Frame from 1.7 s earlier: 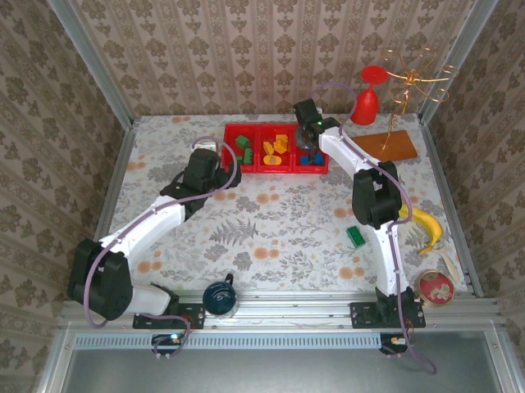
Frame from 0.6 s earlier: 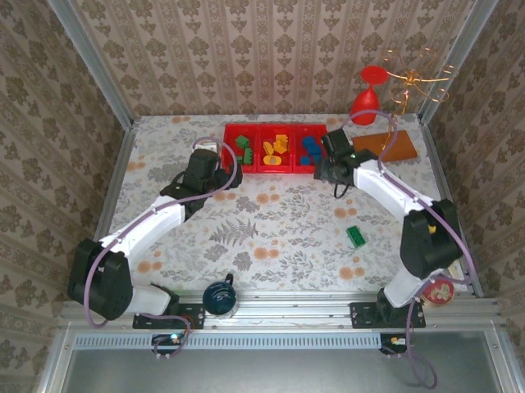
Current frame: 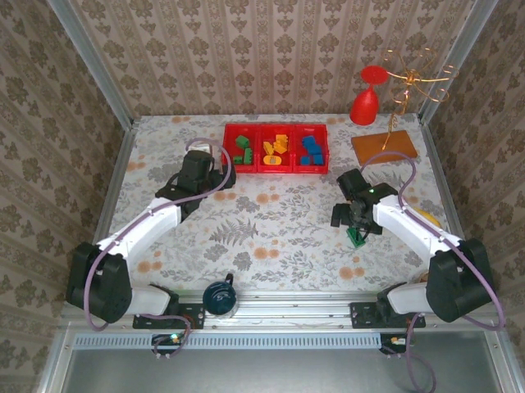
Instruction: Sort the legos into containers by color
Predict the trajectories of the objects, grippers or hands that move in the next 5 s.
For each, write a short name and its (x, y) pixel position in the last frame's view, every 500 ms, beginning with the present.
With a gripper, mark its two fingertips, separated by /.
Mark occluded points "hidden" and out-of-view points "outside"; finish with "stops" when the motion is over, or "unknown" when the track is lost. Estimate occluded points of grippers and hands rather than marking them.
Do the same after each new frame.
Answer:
flat green lego brick: (356, 237) (356, 237) (356, 237) (354, 237) (350, 236) (347, 234) (335, 225) (302, 191) (258, 158) (240, 152) (237, 151)
robot's left gripper: (199, 172)/(228, 169) (195, 174)/(224, 170) (195, 175)/(224, 170) (195, 175)/(224, 171) (195, 175)/(223, 171) (195, 176)/(223, 171) (195, 176)/(223, 171) (191, 180)/(219, 174) (186, 181)/(213, 174) stops
robot's right gripper: (341, 222)/(369, 227) (337, 232)/(365, 236) (339, 233)/(365, 237) (342, 235)/(361, 238) (342, 234)/(355, 236) (342, 235)/(352, 237) (332, 229)/(341, 229) (296, 190)/(305, 189) (254, 153)/(262, 152) (239, 147)/(247, 145) (232, 144)/(239, 141)

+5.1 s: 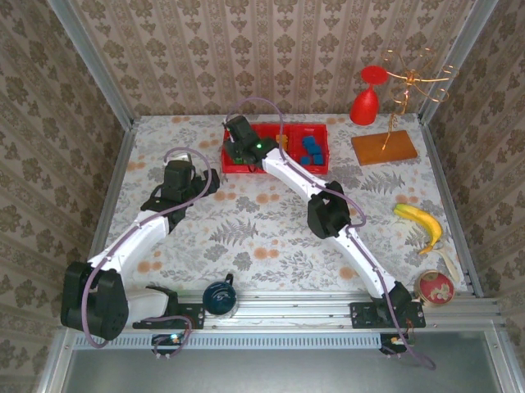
robot's left gripper: (183, 182)/(211, 174) (183, 183)/(211, 176) (178, 182)/(205, 173) (160, 188)/(188, 177) (146, 192)/(175, 180) (141, 194)/(171, 183) (136, 197)/(166, 186) (131, 193)/(160, 185) (142, 182)/(172, 180) (152, 186)/(181, 187) (166, 185)/(193, 188)
robot's right gripper: (232, 144)/(239, 141) (229, 142)/(244, 136) (231, 142)/(248, 134) (262, 162)/(281, 154) (296, 180)/(323, 175) (332, 187)/(365, 188) (367, 191)/(399, 201) (374, 188)/(406, 196) (375, 181)/(406, 189) (375, 179)/(406, 187) (371, 180)/(401, 186)

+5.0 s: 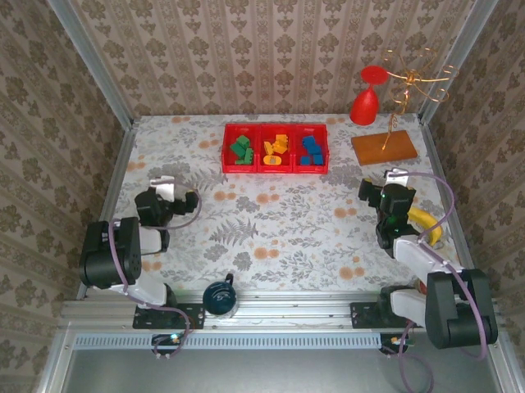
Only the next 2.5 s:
robot's right gripper: (371, 180)/(401, 186) (362, 182)/(391, 185) (351, 180)/(378, 180) (344, 182)/(371, 179) stops

